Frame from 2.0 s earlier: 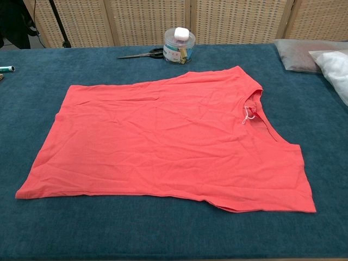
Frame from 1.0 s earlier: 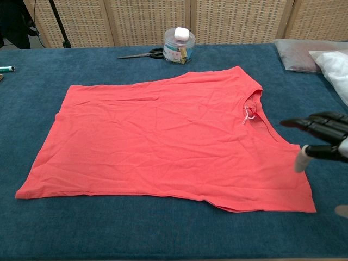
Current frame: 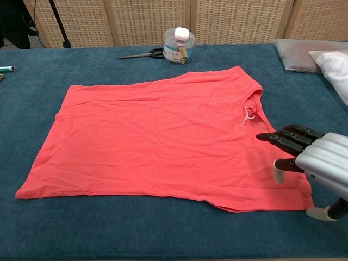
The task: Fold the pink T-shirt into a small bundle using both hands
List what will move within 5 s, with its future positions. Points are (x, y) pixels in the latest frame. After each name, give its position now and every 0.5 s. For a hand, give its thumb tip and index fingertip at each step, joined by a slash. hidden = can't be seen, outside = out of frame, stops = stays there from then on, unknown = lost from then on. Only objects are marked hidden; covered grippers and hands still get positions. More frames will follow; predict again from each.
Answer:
left robot hand: outside outside outside outside (2, 195)/(13, 160) (12, 198)/(26, 165) (22, 198)/(35, 167) (32, 191)/(43, 170) (33, 185)/(37, 180) (30, 180)/(36, 177) (17, 176)/(24, 172)
right robot hand: (307, 212)/(280, 183) (294, 192)/(283, 183) (288, 191)/(281, 186) (285, 191)/(279, 187) (283, 190)/(278, 185) (285, 188)/(279, 183) (285, 188)/(279, 184) (285, 188)/(279, 183) (285, 188)/(280, 183) (287, 187)/(281, 183) (288, 193)/(281, 188)

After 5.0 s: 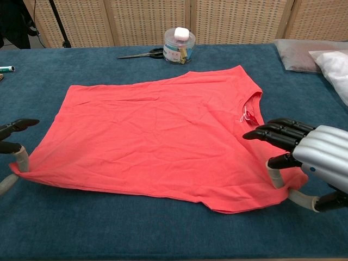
pink T-shirt: (169, 141) (170, 174) (166, 190) (169, 152) (164, 144) (163, 131) (163, 125) stops
left robot hand: (17, 176)/(24, 172) (0, 182)/(0, 177) (0, 196)/(0, 189) (0, 150)/(0, 142) (8, 118)/(15, 116) (26, 112)/(32, 109) (40, 111)/(45, 107) (50, 111)/(53, 107) (57, 113)/(64, 87) (40, 103)/(53, 75) (24, 115)/(46, 86)
right robot hand: (288, 193)/(281, 188) (322, 241)/(310, 238) (343, 260)/(331, 260) (321, 167)/(308, 160) (266, 116)/(260, 108) (256, 90)/(252, 82) (254, 81)/(251, 73) (256, 83)/(253, 76) (261, 94)/(242, 53) (277, 80)/(254, 26) (323, 56)/(314, 6)

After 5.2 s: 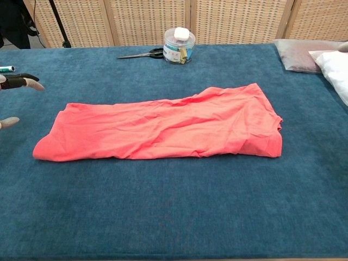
pink T-shirt: (164, 125) (164, 125) (164, 125) (164, 125) (164, 126) (156, 126) (104, 125) (42, 126) (29, 124) (53, 120) (74, 119)
left robot hand: (19, 119)/(44, 89) (40, 115)/(64, 88) (49, 128)/(74, 93) (56, 124)/(76, 104) (57, 119)/(68, 115) (49, 113)/(54, 112) (7, 103)/(12, 102) outside outside outside (79, 51)/(86, 52)

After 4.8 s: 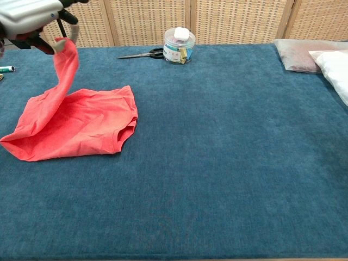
pink T-shirt: (72, 117) (79, 121) (80, 123) (80, 123) (80, 123) (80, 123) (80, 123) (80, 122) (80, 122) (81, 123) (83, 123)
left robot hand: (65, 42)/(73, 44) (105, 70)/(113, 69) (95, 83)/(117, 34) (90, 99)/(103, 71) (97, 88)/(105, 76) (102, 91)/(108, 84) (103, 92)/(104, 86) (106, 91)/(107, 85) (113, 96)/(115, 88) (129, 108)/(132, 98) (133, 129)/(158, 84)

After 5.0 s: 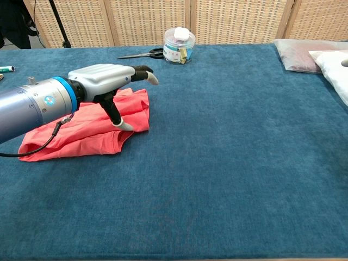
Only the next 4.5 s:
left robot hand: (133, 129)/(158, 84) (117, 116)/(138, 69) (121, 118)/(142, 72) (127, 127)/(152, 78) (126, 117)/(149, 67) (130, 129)/(155, 83) (130, 139)/(159, 91) (127, 146)/(157, 99) (112, 108)/(135, 53) (8, 95)/(17, 30)
right robot hand: (341, 63)/(347, 13) (339, 66)/(347, 15) (339, 67)/(347, 17) (339, 69)/(347, 18) (338, 70)/(347, 19) (339, 69)/(347, 18) (339, 70)/(347, 19) (339, 70)/(347, 19) (341, 65)/(347, 15) outside

